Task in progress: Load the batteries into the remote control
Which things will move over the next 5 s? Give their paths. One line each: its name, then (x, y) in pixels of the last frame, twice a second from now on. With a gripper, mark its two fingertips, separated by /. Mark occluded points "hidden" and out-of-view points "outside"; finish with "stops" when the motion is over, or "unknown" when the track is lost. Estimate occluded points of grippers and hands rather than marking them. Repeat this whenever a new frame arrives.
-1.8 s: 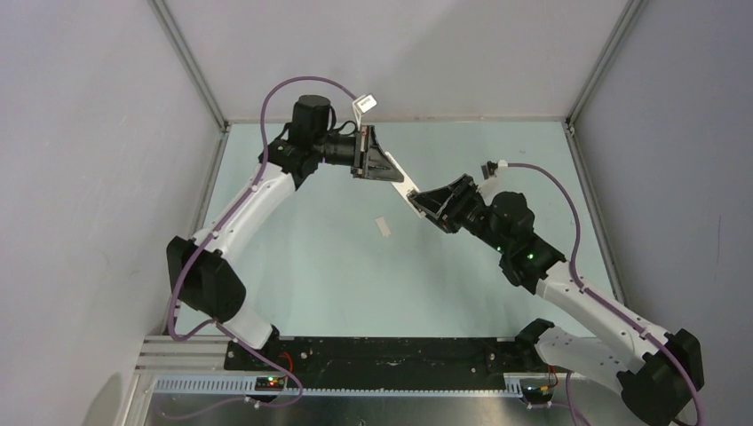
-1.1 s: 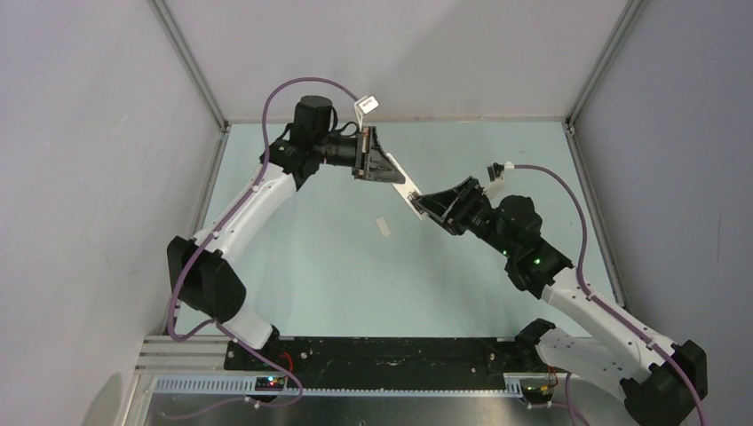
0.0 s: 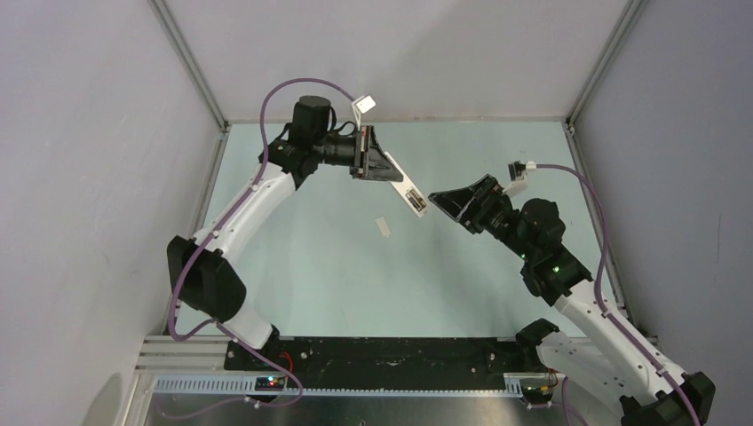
white remote control: (404, 185) (398, 201) (390, 200) (377, 181) (368, 164) (364, 152) (369, 160) (368, 162) (400, 151) (427, 189) (438, 225)
robot's left gripper: (400, 178)/(402, 177) (393, 195)/(395, 194) (389, 203)/(390, 204) (379, 184)/(382, 186) (361, 155)/(365, 159) (360, 146)/(364, 150) (366, 155)/(370, 160) (362, 154)/(376, 172) (352, 162)/(375, 190) (372, 178)/(387, 203) (404, 215)/(419, 232)
robot's right gripper: (431, 194)/(443, 204) (435, 205)/(452, 208) (412, 227)/(428, 215) (416, 191)/(436, 196) (412, 147)/(408, 178) (400, 130)/(383, 165) (381, 149)/(375, 167) (383, 148)/(377, 163) (415, 132)/(409, 146) (439, 164)/(445, 172) (439, 202)/(450, 206)

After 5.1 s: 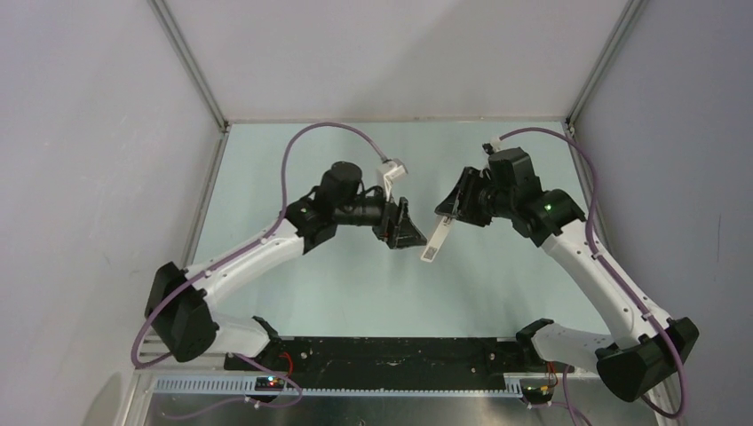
white remote control: (440, 233) (440, 234) (435, 230) (432, 228) (415, 223) (405, 222) (398, 221) (394, 218) (394, 218) (397, 217) (403, 215)
green battery: hidden hidden hidden hidden hidden hidden (480, 214) (480, 214) (482, 216) (471, 210) (449, 198)
robot's left gripper: (413, 225)/(426, 240) (421, 229)/(436, 242) (432, 234)/(438, 239) (435, 238)/(438, 241) (411, 230)/(415, 232) (398, 223)/(401, 225) (395, 231)/(398, 232) (391, 226)/(394, 227) (391, 226)/(393, 227) (391, 226)/(393, 227) (398, 225)/(400, 226)
robot's right gripper: (439, 210)/(450, 214) (439, 212)/(451, 217) (438, 209)/(449, 216) (438, 209)/(455, 223) (473, 208)/(480, 217) (485, 212)/(492, 219) (480, 203)/(496, 209) (477, 211)/(490, 211) (476, 213)/(489, 213) (482, 217)/(483, 217) (460, 198)/(461, 198)

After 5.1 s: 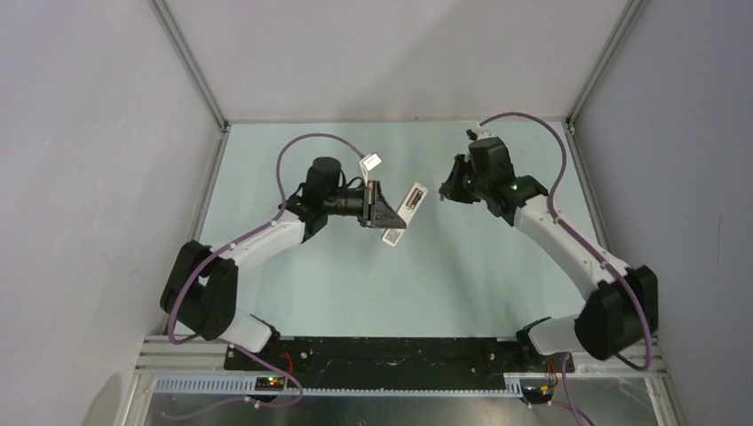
white remote control: (405, 214) (414, 205) (417, 201) (418, 201) (418, 199) (419, 198) (420, 198) (420, 198) (421, 198) (422, 207) (426, 224)
green battery: (442, 194) (433, 175) (432, 168) (429, 171) (428, 174) (428, 174) (429, 175) (430, 176) (431, 178) (433, 189) (438, 207)
robot's left gripper: (404, 224)/(406, 225) (416, 212)/(417, 211) (421, 211)/(422, 209) (422, 209)/(423, 207) (423, 209)/(424, 207) (424, 207)/(425, 205) (425, 207)/(426, 205) (425, 208)/(426, 206) (426, 207)/(427, 205) (424, 217)/(424, 215) (428, 238)/(429, 237)
robot's right gripper: (444, 190)/(445, 190) (437, 167)/(438, 167) (432, 166)/(433, 166) (425, 172)/(426, 172) (429, 170)/(430, 170) (429, 172)/(430, 173) (428, 173)/(431, 174) (431, 177)/(435, 178) (431, 171)/(452, 179) (449, 170)/(471, 178) (450, 187)/(466, 186)

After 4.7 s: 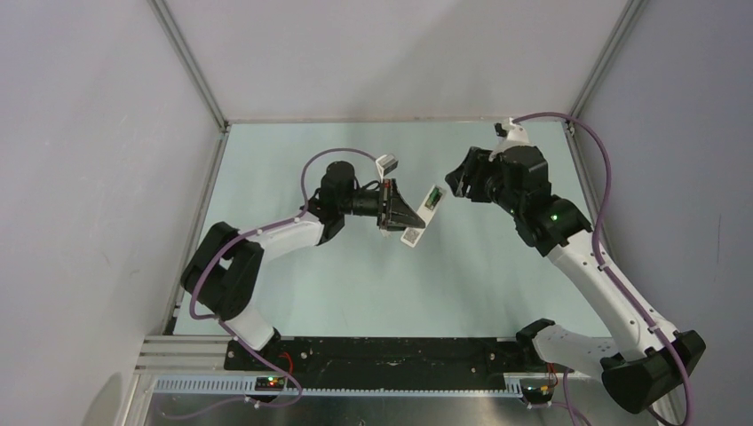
white remote control: (424, 215) (429, 233) (429, 235) (429, 235) (429, 236) (428, 237) (429, 233) stops
green battery: (434, 198) (442, 216) (443, 220) (442, 221) (440, 223) (440, 224) hidden hidden hidden (446, 213) (446, 216)
robot's left gripper: (424, 227)/(426, 225) (430, 245)/(431, 244) (430, 247)/(431, 245) (430, 247)/(431, 245) (430, 248)/(431, 246) (430, 248)/(431, 246) (430, 246)/(431, 244) (432, 240)/(433, 238) stops
robot's right gripper: (448, 177)/(467, 178) (447, 195)/(465, 192) (445, 207)/(452, 205) (446, 207)/(449, 206) (443, 207)/(444, 207) (443, 209)/(444, 209) (443, 211)/(443, 211) (425, 212)/(426, 212) (435, 205)/(447, 204) (444, 210)/(455, 209) (449, 202)/(457, 201)

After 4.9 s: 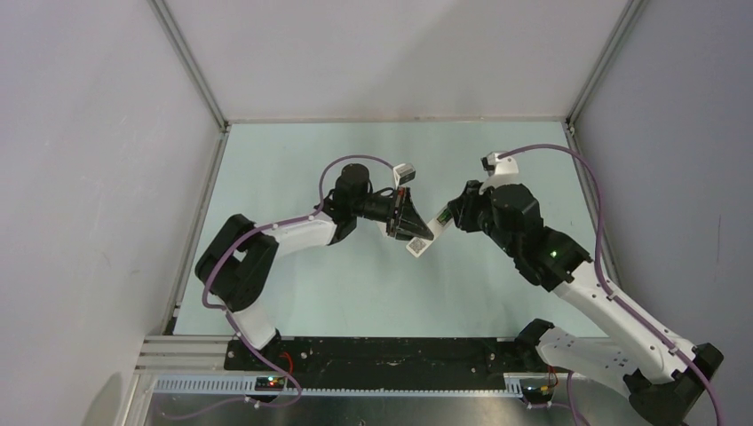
white remote control: (432, 228) (432, 231) (431, 231) (427, 229) (424, 227) (421, 225) (416, 225) (413, 227) (411, 229) (408, 228) (407, 219)
green battery: (446, 215) (445, 218) (445, 218) (440, 217) (437, 215) hidden hidden (428, 212) (424, 216) (421, 214) hidden
robot's left gripper: (432, 238)/(433, 236) (431, 240)/(433, 238) (431, 241)/(432, 238) (427, 241)/(428, 238) (424, 238)/(425, 235) (424, 234)/(425, 231) (418, 235)/(418, 233) (412, 238)/(411, 238) (411, 239)/(410, 240) (409, 240)/(409, 240) (408, 208)/(409, 212)
robot's right gripper: (450, 203)/(456, 202) (448, 207)/(455, 206) (449, 207)/(450, 206) (444, 208)/(444, 208) (438, 211)/(438, 211) (437, 205)/(447, 204) (429, 202)/(456, 197) (420, 215)/(434, 210) (414, 211)/(420, 209) (413, 212)/(414, 211) (414, 202)/(416, 202)

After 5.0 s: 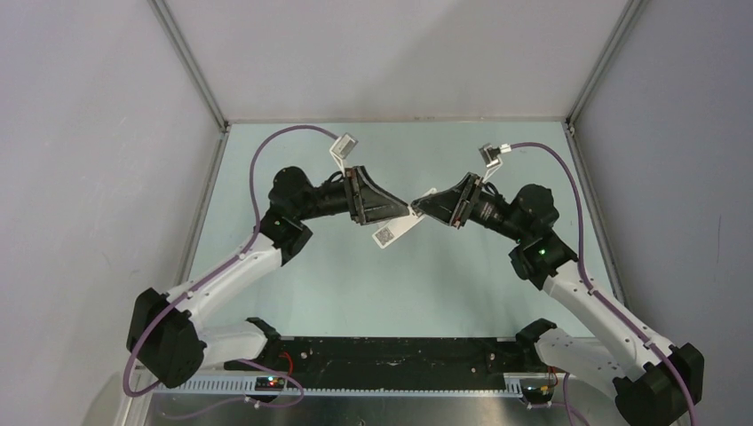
white remote control: (407, 218) (411, 195) (410, 189) (404, 193) (397, 193) (390, 189) (357, 176) (335, 182) (325, 193) (321, 200) (321, 206)
green battery: hidden hidden hidden hidden hidden hidden (361, 165) (348, 176) (338, 187) (335, 194) (335, 200)
robot's left gripper: (408, 205)/(410, 209) (405, 196)/(407, 195) (398, 198)/(400, 196) (385, 202)/(388, 199) (384, 205)/(387, 202) (380, 197)/(380, 196) (353, 183)/(354, 181) (323, 193)/(324, 190) (316, 202)/(317, 199) (314, 206)/(316, 203) (314, 211)/(316, 208)
robot's right gripper: (414, 200)/(415, 200) (421, 173)/(422, 174) (419, 174)/(421, 175) (413, 179)/(415, 181) (403, 182)/(404, 184) (400, 177)/(403, 184) (406, 184)/(417, 195) (375, 213)/(402, 210) (376, 226)/(397, 217) (376, 225)/(390, 219) (379, 220)/(386, 218)

